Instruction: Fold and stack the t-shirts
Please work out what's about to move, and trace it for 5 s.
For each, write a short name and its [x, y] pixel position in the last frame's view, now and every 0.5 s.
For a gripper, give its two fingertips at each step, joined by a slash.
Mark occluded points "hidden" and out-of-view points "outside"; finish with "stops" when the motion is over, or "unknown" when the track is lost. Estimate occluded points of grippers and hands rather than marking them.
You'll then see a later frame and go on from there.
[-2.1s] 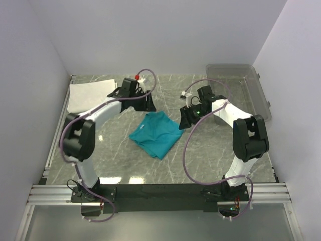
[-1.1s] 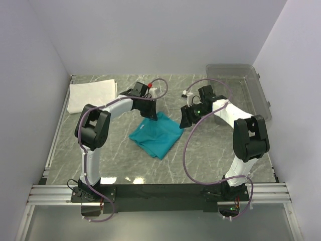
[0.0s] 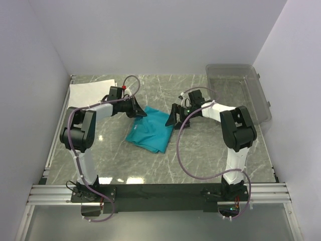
teal t-shirt: [151, 130] [147, 130] [148, 131] [156, 131] [159, 131] stops
robot's left gripper: [147, 115]/[147, 115] [141, 118]/[141, 118] [137, 119]/[137, 119] [129, 109]/[134, 106] [137, 147]/[138, 146] [141, 139]/[144, 136] [139, 140]/[143, 137] [140, 140]/[140, 140] [134, 142]/[135, 141] [137, 148]/[139, 146] [137, 129]/[137, 129]
robot's right gripper: [166, 125]/[175, 128] [160, 126]/[166, 130] [161, 129]/[162, 130] [172, 129]/[177, 131] [176, 128]/[181, 124] [168, 124]/[174, 118] [168, 125]/[174, 119] [169, 124]/[175, 118] [168, 121]/[175, 115] [171, 117]/[178, 111] [178, 129]/[179, 129]

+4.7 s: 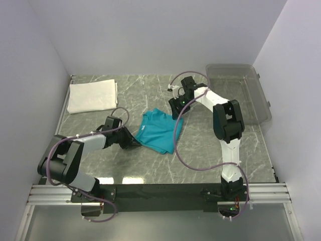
robot's left gripper: [140, 144]/[140, 144] [139, 118]/[139, 117] [135, 114]/[138, 113] [141, 121]/[144, 120] [141, 121]/[144, 119] [140, 121]/[143, 119] [142, 123]/[145, 122] [142, 121]/[142, 121] [139, 118]/[139, 118] [134, 115]/[137, 113] [144, 110]/[144, 110]
robot's right gripper: [173, 119]/[178, 115] [180, 138]/[182, 137] [181, 117]/[190, 113] [177, 115]/[180, 114] [175, 118]/[177, 117] [175, 119]/[177, 118] [175, 117]/[175, 117] [175, 117]/[175, 117] [176, 113]/[176, 113] [179, 111]/[182, 111] [177, 110]/[179, 108]

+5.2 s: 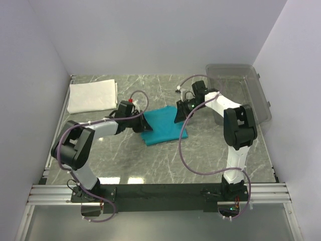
teal t-shirt: [162, 126] [163, 126] [163, 126] [163, 126] [166, 125] [161, 123] [140, 120] [127, 106] [115, 97] [111, 94] [102, 93]
robot's left gripper: [152, 129]/[152, 129] [150, 139]/[150, 139] [141, 131]/[146, 130] [142, 137]/[151, 131] [156, 133]/[158, 132] [150, 127]/[150, 127] [125, 122]/[125, 122] [115, 101]/[115, 101] [104, 90]/[104, 90] [101, 86]/[101, 86] [92, 82]/[92, 82]
robot's right gripper: [175, 122]/[176, 121] [179, 134]/[180, 134] [181, 124]/[184, 122] [183, 122]/[187, 119] [182, 122]/[186, 118] [184, 121]/[188, 118] [184, 122]/[187, 119] stops

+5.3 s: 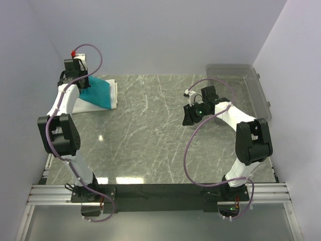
teal t-shirt: [97, 92] [93, 96] [90, 97] stops
robot's left gripper: [86, 84]/[86, 84] [83, 95]/[84, 95] [66, 101]/[78, 96] [66, 87]/[66, 87] [79, 96]/[79, 96] [75, 91]/[78, 88] [70, 90]/[72, 89] [74, 100]/[77, 98] [80, 86]/[82, 85] [101, 90]/[103, 88] [91, 77]/[98, 72]

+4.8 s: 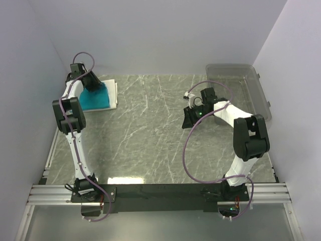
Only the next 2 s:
robot's left gripper: [99, 87]/[103, 84] [69, 73]/[82, 65] [80, 110]/[94, 103] [81, 113]/[96, 107] [82, 114]/[97, 108]
robot's right gripper: [182, 127]/[185, 125] [188, 121]/[191, 118] [195, 109]/[206, 101] [210, 99]/[227, 97] [214, 102]/[232, 101]

